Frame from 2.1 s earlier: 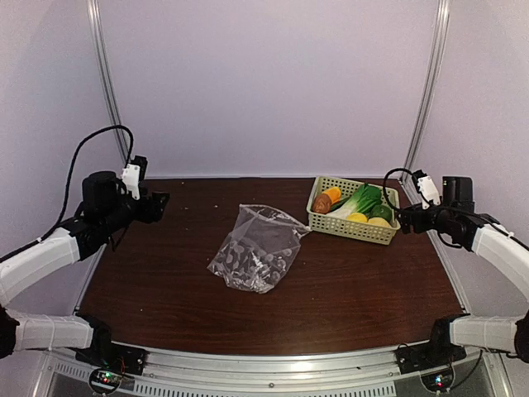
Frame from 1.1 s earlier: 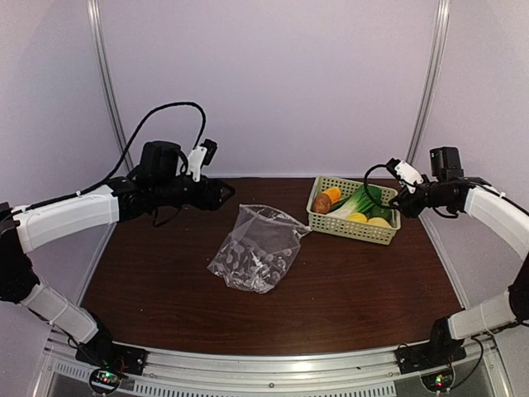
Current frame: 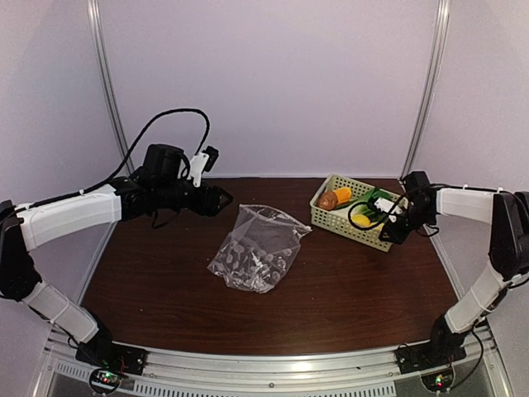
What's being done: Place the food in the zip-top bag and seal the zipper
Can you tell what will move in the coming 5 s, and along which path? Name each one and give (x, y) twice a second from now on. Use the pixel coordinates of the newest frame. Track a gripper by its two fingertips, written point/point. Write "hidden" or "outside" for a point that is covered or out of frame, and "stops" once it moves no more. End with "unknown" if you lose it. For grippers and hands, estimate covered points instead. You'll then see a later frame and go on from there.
clear zip-top bag: (258, 248) (258, 248) (258, 248) (258, 248) (258, 248) (258, 248) (258, 248) (258, 248) (252, 250) (227, 255) (220, 252)
pale green plastic basket: (358, 213) (370, 222) (374, 224) (374, 225) (374, 228) (369, 238) (360, 246) stops
green and white bok choy: (362, 205) (374, 215) (374, 219) (374, 220) (375, 222) (370, 233) (363, 245) stops
brown potato: (327, 201) (345, 199) (349, 199) (350, 199) (352, 201) (352, 209) (340, 215) stops
yellow lemon: (360, 222) (360, 226) (362, 229) (362, 229) (358, 231) (348, 238) (337, 248) stops
orange mango: (341, 195) (365, 202) (369, 204) (370, 204) (372, 207) (370, 217) (362, 224) stops
dark green cucumber: (351, 203) hidden hidden hidden hidden hidden (356, 244) stops
pale yellow round vegetable: (379, 229) (372, 241) (371, 243) (371, 244) (365, 247) (351, 257) (340, 266) stops
dark green round fruit: (386, 220) (391, 235) (391, 239) (391, 241) (386, 246) (376, 261) (364, 270) stops
robot's left gripper: (214, 192)/(231, 199) (212, 191)/(229, 199) (212, 191)/(229, 199) (213, 192)/(231, 200) (214, 194)/(232, 202) (215, 194)/(232, 202) (218, 199)/(236, 209) (252, 232)/(272, 245) (274, 252)/(290, 263) (211, 258)/(228, 273) (235, 191)/(258, 198)
robot's right gripper: (379, 238)/(383, 234) (364, 253)/(368, 247) (378, 239)/(381, 232) (392, 255)/(393, 246) (385, 256)/(385, 250) (366, 269)/(366, 266) (353, 268)/(352, 253) (361, 214)/(370, 202) (369, 220)/(377, 212) stops

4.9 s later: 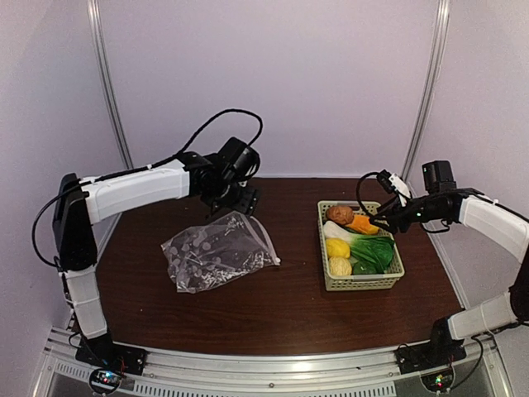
clear zip-top bag: (220, 252) (220, 252) (226, 250) (233, 248) (244, 226) (247, 220) (247, 219) (253, 211) (259, 203) (264, 197) (267, 193)
robot's left gripper: (228, 195)/(252, 204) (248, 214)/(269, 219) (258, 229)/(261, 230) (279, 240)/(279, 240) (275, 186)/(275, 186) (271, 197)/(271, 197) (270, 189)/(270, 189) (252, 193)/(277, 194) (264, 196)/(286, 198) (256, 189)/(276, 190) (251, 183)/(251, 183)
robot's right gripper: (370, 221)/(378, 211) (370, 222)/(378, 211) (370, 225)/(378, 213) (370, 225)/(378, 213) (325, 185)/(332, 178) (288, 184)/(296, 185) (275, 201)/(282, 203) (279, 193)/(279, 193) (284, 177)/(284, 177) (282, 180)/(282, 180) (296, 178)/(296, 178)

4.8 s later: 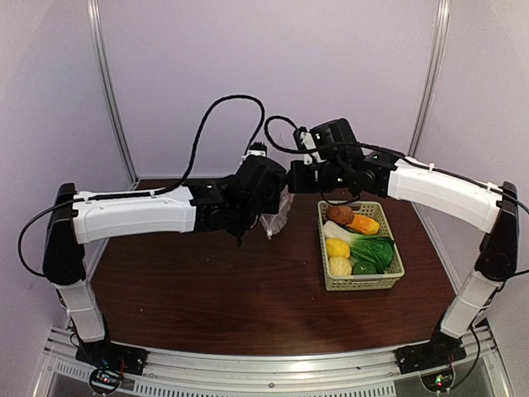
clear zip-top bag: (266, 195) (268, 189) (246, 189) (246, 208) (243, 218) (240, 208) (239, 207) (238, 206) (239, 202) (246, 201) (258, 202)
green and white bok choy: (363, 245) (363, 245) (363, 245) (363, 245) (363, 246) (362, 246) (362, 243) (366, 235) (376, 218) (360, 207) (339, 203)
brown potato: (340, 215) (340, 215) (340, 215) (340, 215) (340, 215) (340, 215) (340, 215) (339, 216) (335, 221) (335, 225) (335, 225)
robot's left gripper: (261, 185)/(261, 185) (240, 180)/(240, 180) (231, 175)/(231, 175) (230, 183)/(230, 183) (245, 212)/(245, 212) (238, 201)/(238, 201) (238, 202)/(238, 202) (236, 201)/(236, 201) (239, 197)/(239, 197) (249, 194)/(249, 194) (266, 194)/(266, 194)
robot's right gripper: (287, 179)/(287, 179) (306, 182)/(306, 182) (277, 182)/(290, 182) (331, 174)/(343, 166) (362, 238)/(379, 218) (367, 253)/(381, 230) (370, 260)/(382, 241) (379, 236)/(383, 231) (395, 219)/(396, 218) (382, 205)/(382, 205) (355, 210)/(356, 209)

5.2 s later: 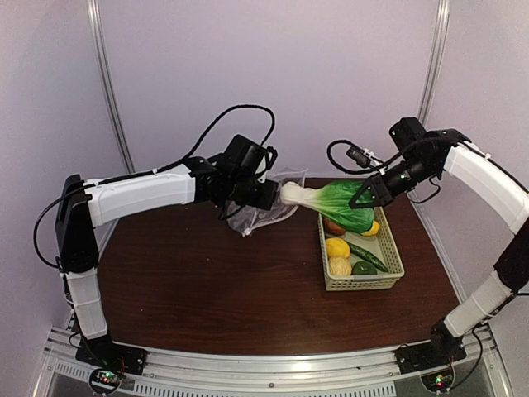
clear zip-top bag: (264, 202) (253, 214) (266, 212) (271, 212) (275, 213) (270, 223) (263, 225) (254, 219) (253, 225) (256, 226) (249, 224)
green and white bok choy: (333, 203) (331, 199) (316, 201) (298, 203) (287, 208) (279, 222) (270, 228) (256, 228) (256, 234) (260, 235) (254, 235)
robot's left gripper: (271, 196)/(271, 196) (276, 199)/(276, 199) (285, 203)/(285, 203) (296, 203)/(296, 203) (298, 197)/(298, 197) (297, 185)/(297, 185) (275, 177)/(275, 177) (248, 204)/(248, 204) (250, 223)/(250, 223) (255, 214)/(255, 214) (249, 205)/(249, 205)
robot's right gripper: (352, 206)/(352, 206) (349, 201)/(350, 201) (334, 209)/(334, 208) (315, 201)/(316, 201) (301, 198)/(301, 199) (288, 206)/(302, 208) (329, 150)/(342, 146) (354, 207)/(370, 197) (347, 234)/(360, 224) (336, 225)/(347, 215) (329, 233)/(340, 222)

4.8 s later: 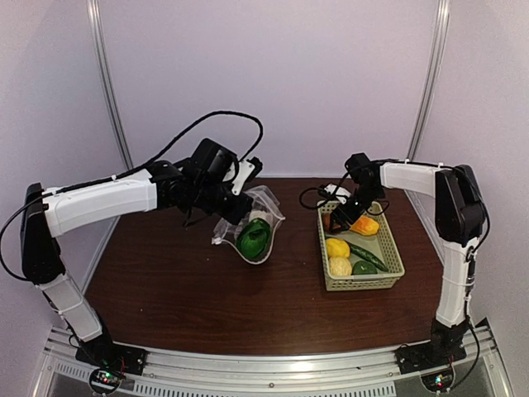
clear zip-top bag: (250, 224) (247, 222) (249, 221) (261, 220) (273, 219) (276, 218) (276, 218) (276, 218) (272, 221) stops
green and white bok choy: (255, 236) (252, 235) (253, 233) (265, 231) (278, 229) (283, 225) (284, 227) (282, 230) (276, 233) (270, 239) (276, 234)
brown potato: (335, 223) (334, 221) (338, 205) (318, 208) (298, 210) (303, 197) (302, 202) (297, 208) (285, 213) (278, 222) (280, 216)
robot's left gripper: (249, 208)/(249, 208) (248, 203)/(248, 203) (249, 204)/(249, 204) (278, 201)/(278, 201) (287, 199)/(287, 199) (291, 204)/(291, 204) (290, 198)/(290, 198) (294, 193)/(294, 193) (289, 196)/(289, 196) (286, 209)/(286, 209) (288, 202)/(288, 202)
robot's right gripper: (331, 231)/(342, 220) (331, 230)/(340, 222) (343, 208)/(352, 198) (308, 228)/(310, 215) (300, 222)/(308, 212) (301, 205)/(312, 197) (299, 218)/(310, 210) (292, 212)/(304, 206) (273, 218)/(292, 214) (305, 202)/(323, 190) (304, 226)/(311, 223)

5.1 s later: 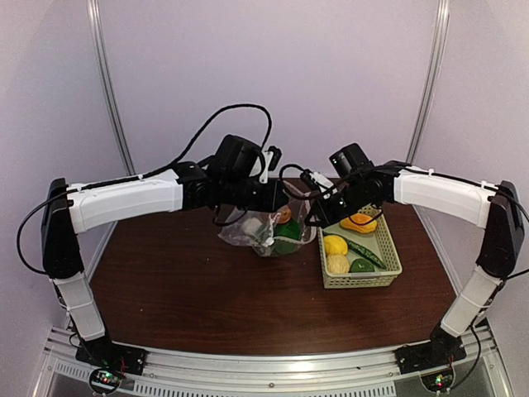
clear zip-top bag: (270, 223) (269, 195) (256, 189) (257, 210) (252, 211) stops
green and white bok choy: (277, 233) (271, 209) (254, 205) (250, 226) (244, 228) (242, 227) (242, 227) (242, 227) (245, 228) (247, 230) (249, 231)
brown potato: (280, 215) (265, 223) (230, 223) (232, 219) (238, 216) stops
yellow lemon: (335, 246) (335, 246) (335, 246) (335, 246) (335, 246) (336, 245) (337, 236) (338, 195) (285, 201) (262, 205) (258, 207)
robot's left gripper: (288, 201)/(288, 201) (247, 173)/(247, 173) (247, 156)/(247, 156) (258, 193)/(258, 193) (250, 190)/(250, 190) (250, 190)/(250, 190) (250, 190)/(250, 190) (250, 190)/(250, 190) (254, 193)/(254, 193) stops
robot's right gripper: (306, 222)/(307, 222) (299, 173)/(300, 173) (288, 170)/(294, 168) (329, 190)/(348, 174) (339, 243)/(353, 227) (334, 250)/(346, 239) (338, 239)/(345, 231) (339, 202)/(345, 191) (286, 195)/(287, 178) (270, 215)/(275, 199) (266, 204)/(277, 183)

